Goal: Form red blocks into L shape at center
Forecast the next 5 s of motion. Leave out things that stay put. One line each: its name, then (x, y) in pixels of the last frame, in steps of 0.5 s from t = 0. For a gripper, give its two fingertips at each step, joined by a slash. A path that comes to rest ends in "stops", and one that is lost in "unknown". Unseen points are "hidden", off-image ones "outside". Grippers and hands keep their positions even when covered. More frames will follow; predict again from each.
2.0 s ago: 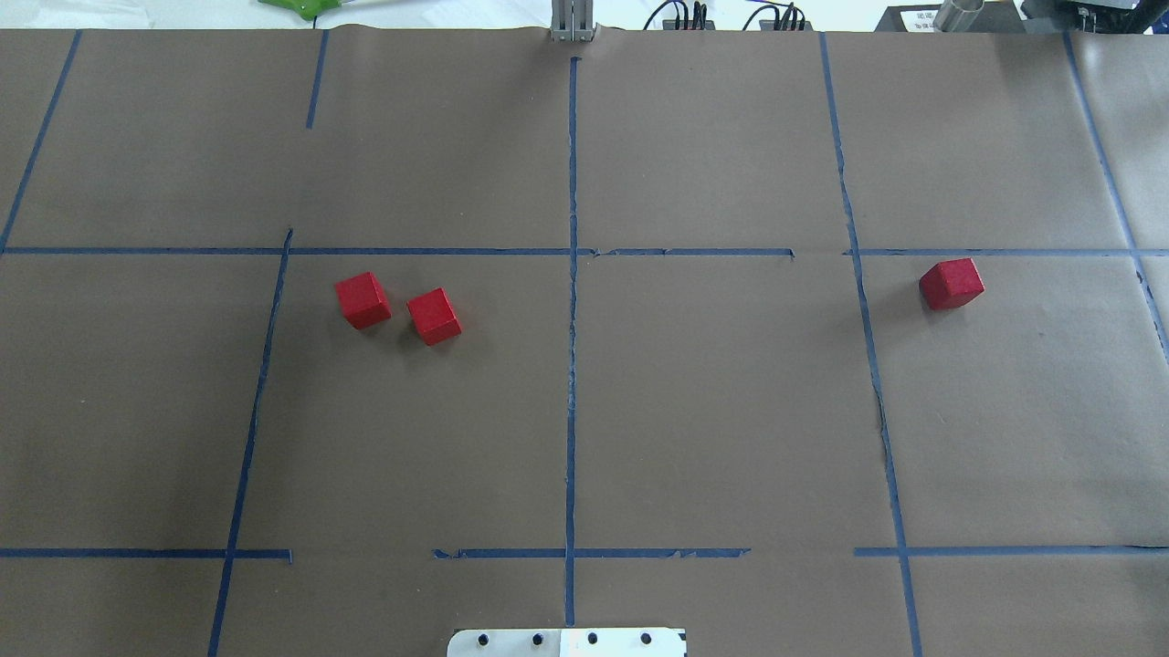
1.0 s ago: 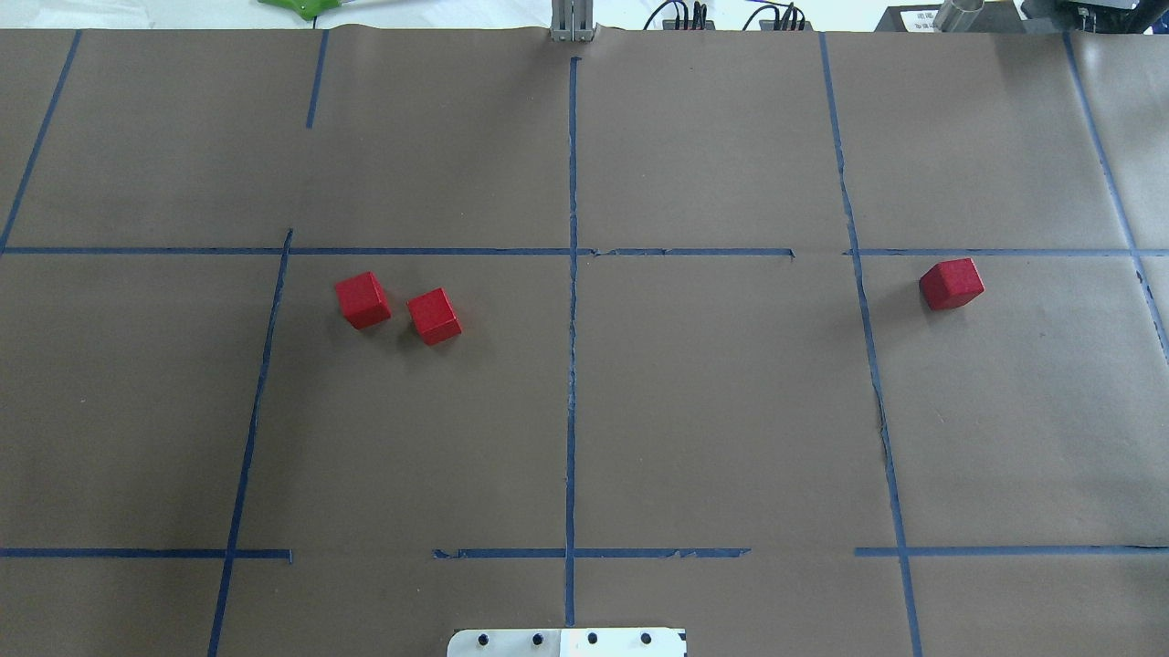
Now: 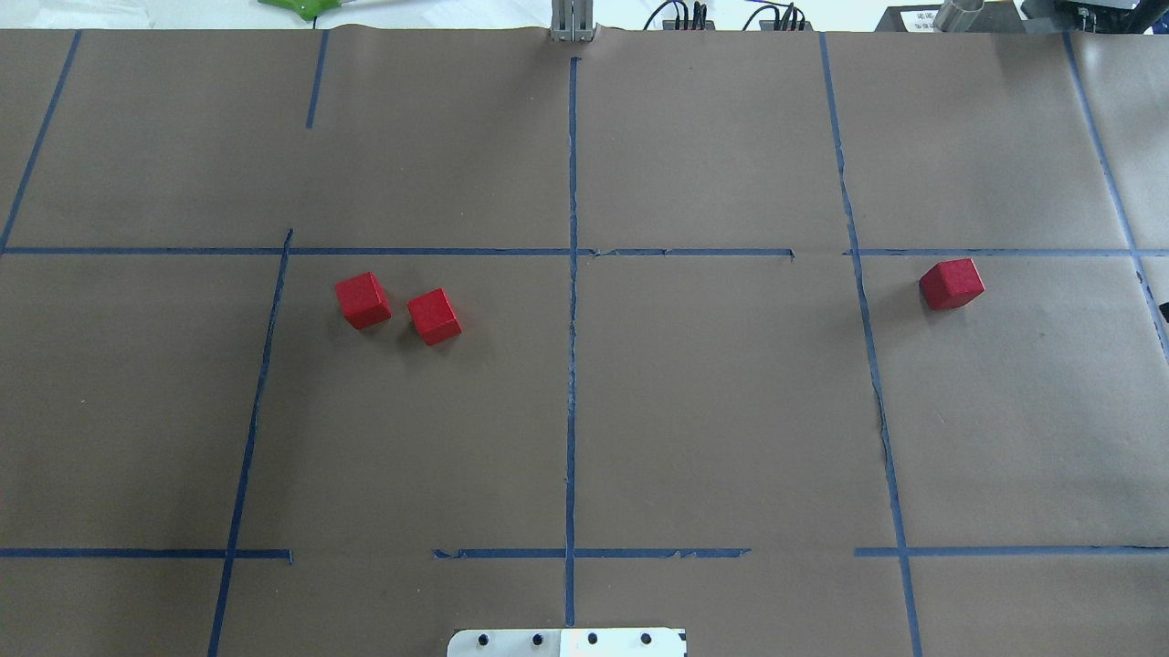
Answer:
red cube: (952, 285) (952, 285) (952, 285) (952, 285) (951, 282) (950, 272) (911, 260) (706, 345) (623, 394) (576, 408) (571, 409)
robot's right gripper: (1114, 305)/outside (990, 288)/(1053, 274) (923, 285)/(984, 275) (927, 288)/(987, 278) (923, 294)/(980, 284) (926, 281)/(964, 275) (835, 280)/(872, 277) (686, 344)/(725, 348) (588, 401)/(630, 406) (551, 412)/(592, 417) (550, 410)/(591, 415)

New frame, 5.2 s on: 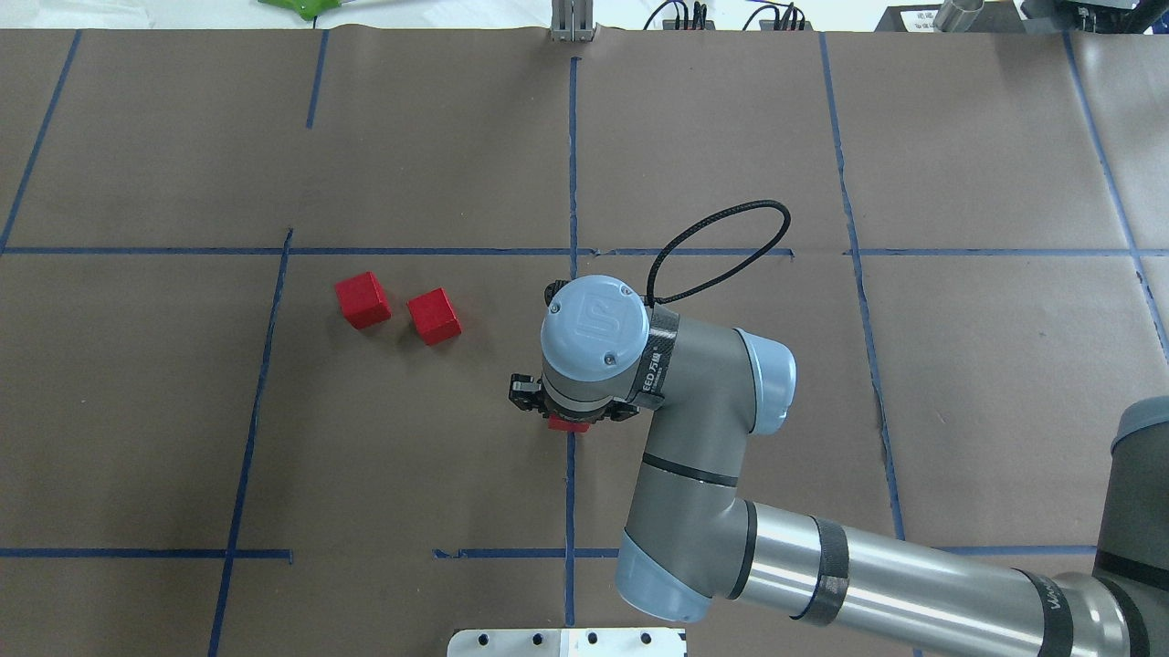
robot's left gripper: outside outside outside outside outside (55, 258)/(130, 236) (303, 288)/(373, 260) (357, 295)/(423, 272) (393, 320)/(457, 295) (402, 322)/(464, 298) (415, 323)/(457, 307)
robot's right gripper: (550, 411)/(590, 415) (551, 414)/(591, 418) (546, 416)/(594, 421) (532, 410)/(601, 417) (566, 373)/(641, 383) (682, 352)/(758, 359) (743, 336)/(819, 341) stops

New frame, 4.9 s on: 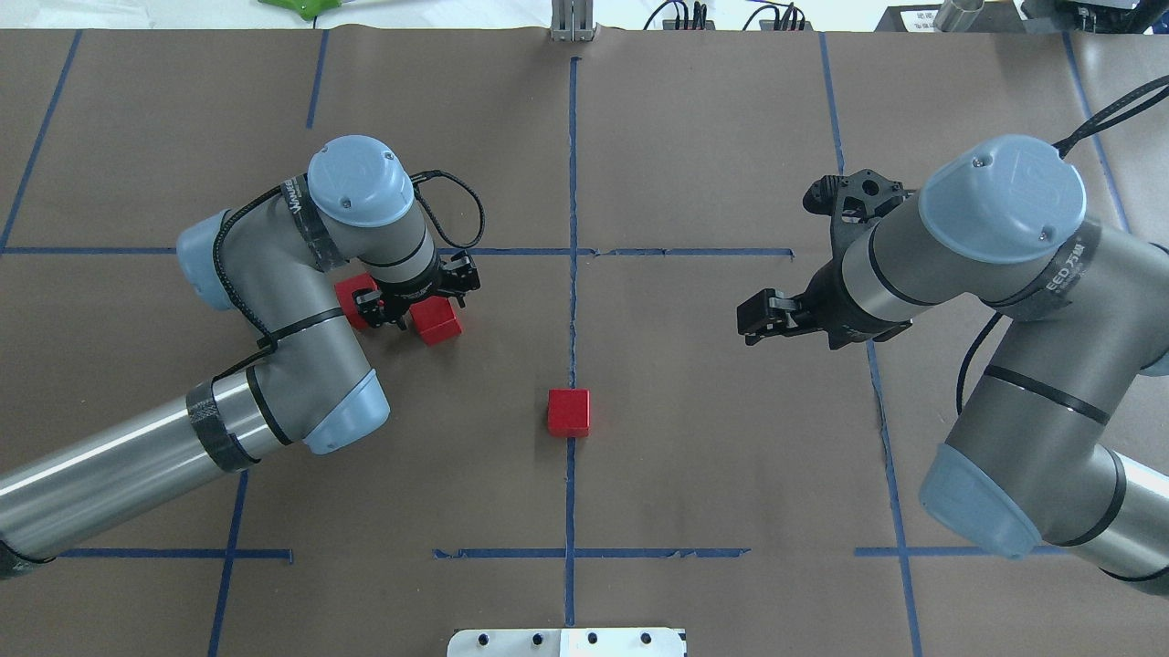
red cube: (435, 316) (482, 321) (529, 327) (562, 333) (568, 340) (573, 348) (570, 357) (571, 364) (573, 371) (570, 375) (565, 378)
robot's left gripper: (408, 325)/(462, 304) (436, 312)/(473, 298) (500, 300)/(540, 292) (553, 331)/(594, 327) (562, 338)/(602, 336) (559, 348)/(599, 347) (554, 357)/(594, 356) (558, 370)/(598, 370) (558, 373)/(598, 373) (554, 375)/(594, 374) (546, 378)/(586, 377)
robot's right gripper: (750, 337)/(826, 341) (751, 330)/(827, 335) (759, 317)/(835, 323) (758, 318)/(834, 323) (767, 319)/(843, 324) (800, 318)/(876, 321) (827, 312)/(903, 312) stops

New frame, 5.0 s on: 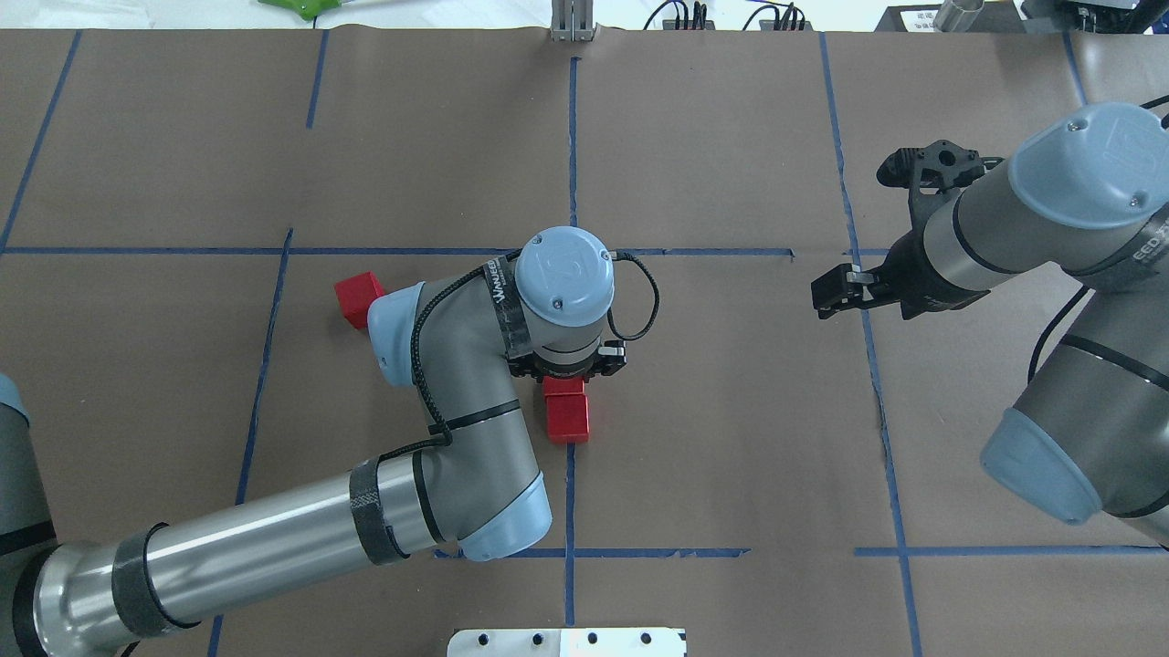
red cube: (363, 299) (363, 299) (363, 299) hidden hidden hidden (363, 299) (363, 299) (363, 299) (373, 278) (411, 293)
robot's left gripper: (546, 378)/(586, 377) (549, 378)/(589, 378) (541, 381)/(599, 381) (529, 357)/(601, 355) (426, 292)/(499, 281) (306, 262)/(376, 239) (317, 279)/(378, 249) (335, 311)/(394, 283) (347, 307)/(383, 290) (355, 288)/(388, 263) (420, 324)/(436, 286)

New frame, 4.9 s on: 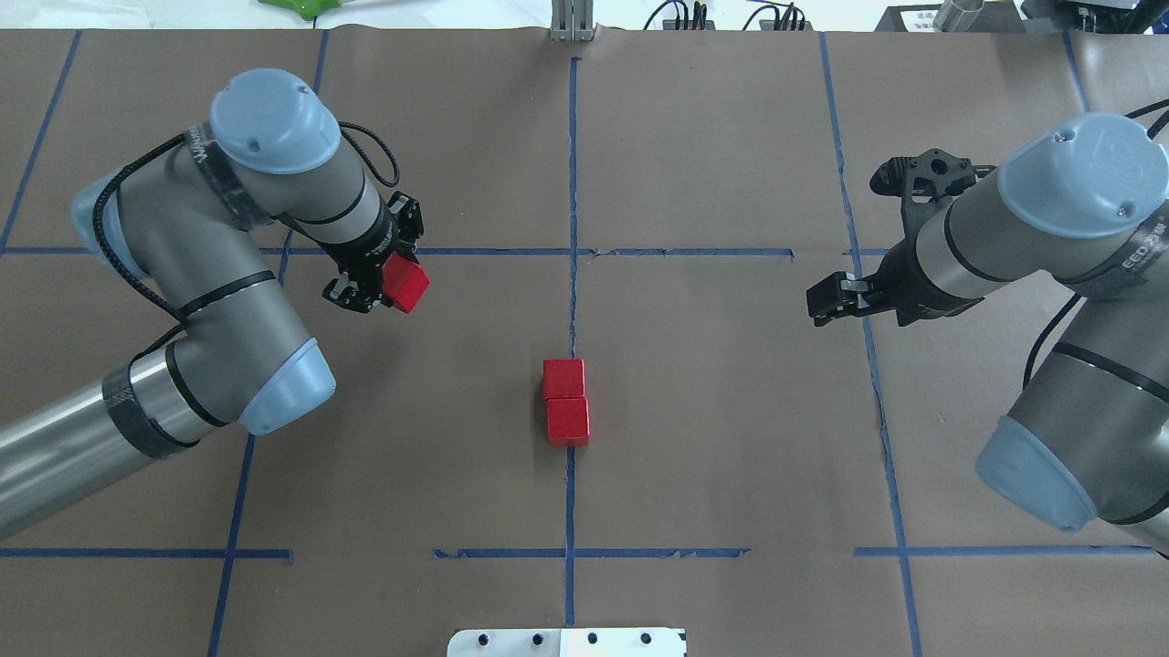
red cube: (400, 283) (440, 317) (470, 343) (500, 368) (522, 384) stops
robot's left gripper: (399, 308)/(420, 273) (461, 359)/(466, 319) (501, 389)/(499, 349) (515, 408)/(511, 368) (528, 407)/(523, 368) (530, 403)/(524, 365) (532, 410)/(525, 356) (534, 405)/(526, 338) (486, 349)/(487, 274) (357, 306)/(393, 236) (182, 271)/(251, 224)
robot's right gripper: (818, 319)/(894, 318) (819, 319)/(895, 319) (819, 319)/(895, 319) (819, 320)/(895, 320) (819, 320)/(895, 320) (819, 319)/(895, 319) (819, 319)/(895, 319) (818, 320)/(894, 320) (820, 316)/(896, 317) (854, 281)/(930, 285) (922, 232)/(998, 240)

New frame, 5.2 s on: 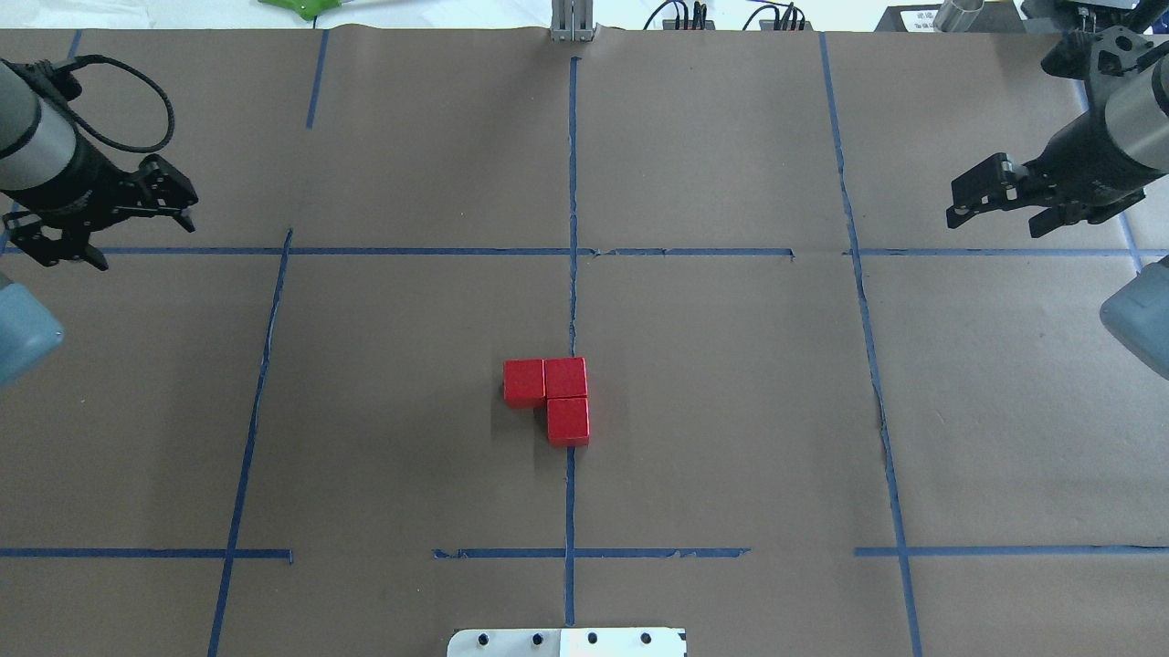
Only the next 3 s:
robot's left gripper: (112, 263)/(191, 228) outside/(51, 226) outside outside outside outside outside
robot's right gripper: (952, 223)/(1028, 231) (1053, 219)/(1130, 227) (1160, 228)/outside outside outside outside outside

